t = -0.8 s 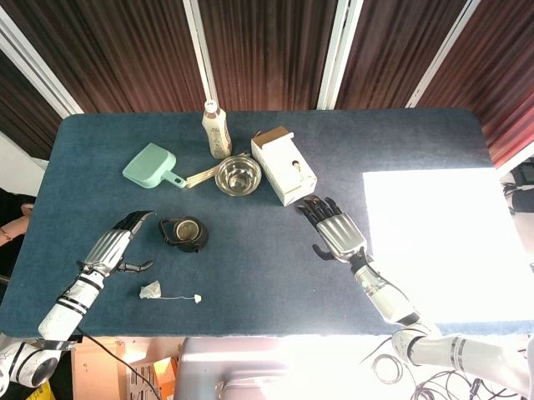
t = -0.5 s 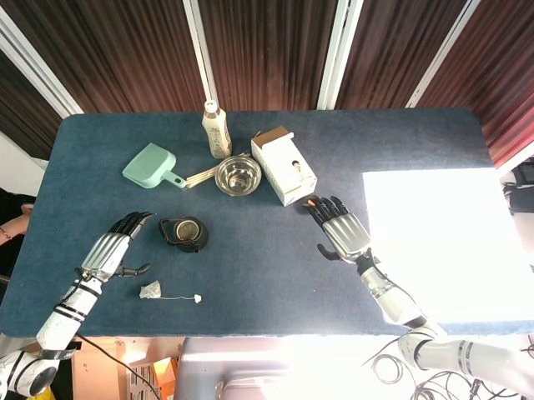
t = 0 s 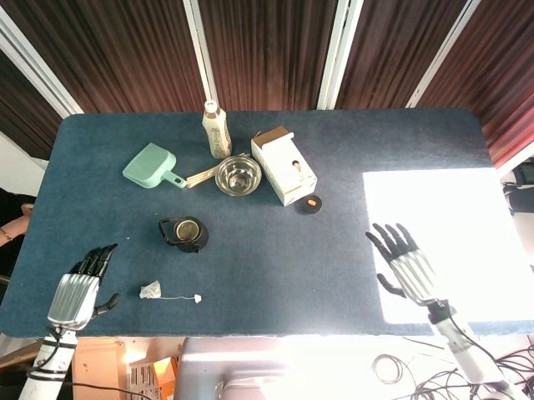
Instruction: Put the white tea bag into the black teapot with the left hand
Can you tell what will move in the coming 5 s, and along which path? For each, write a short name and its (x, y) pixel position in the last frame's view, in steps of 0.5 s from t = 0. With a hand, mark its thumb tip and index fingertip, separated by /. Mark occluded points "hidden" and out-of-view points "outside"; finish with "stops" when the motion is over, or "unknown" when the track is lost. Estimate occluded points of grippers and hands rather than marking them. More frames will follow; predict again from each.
white tea bag: (151, 291) (151, 291) (151, 291) (151, 291) (151, 291) (151, 291) (151, 291) hidden (173, 235) stops
left robot hand: (118, 295)/(117, 244) (159, 319)/(162, 290) (181, 309)/(183, 288) (198, 302)/(199, 287) (201, 303)/(201, 291) (199, 299)/(199, 291) (196, 296)/(195, 291) (181, 280)/(180, 276) (150, 237)/(149, 232) (146, 213)/(146, 210) (151, 209)/(151, 205)
right robot hand: (378, 274)/(366, 233) (418, 302)/(411, 261) (434, 295)/(433, 251) (446, 290)/(448, 243) (447, 289)/(448, 243) (447, 291)/(448, 244) (446, 292)/(447, 245) (446, 293)/(447, 246) (445, 291)/(446, 245) (446, 289)/(447, 243) (449, 288)/(450, 242)

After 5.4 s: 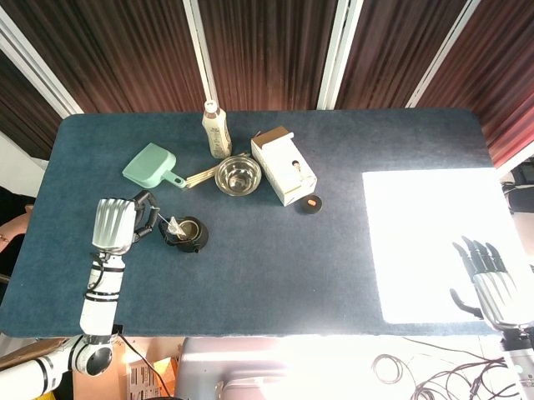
white tea bag: (174, 227) (173, 233) (177, 232) (190, 229) (188, 229) (187, 228) (187, 229) (188, 230) (190, 230) stops
left robot hand: (156, 210)/(155, 206) (169, 210)/(168, 206) (182, 207)/(180, 203) (192, 210)/(191, 206) (195, 233)/(194, 228) (203, 258)/(208, 235) (197, 258)/(204, 230) (180, 243)/(186, 229) (182, 242)/(186, 231) (187, 242)/(190, 229) (142, 260)/(145, 233)

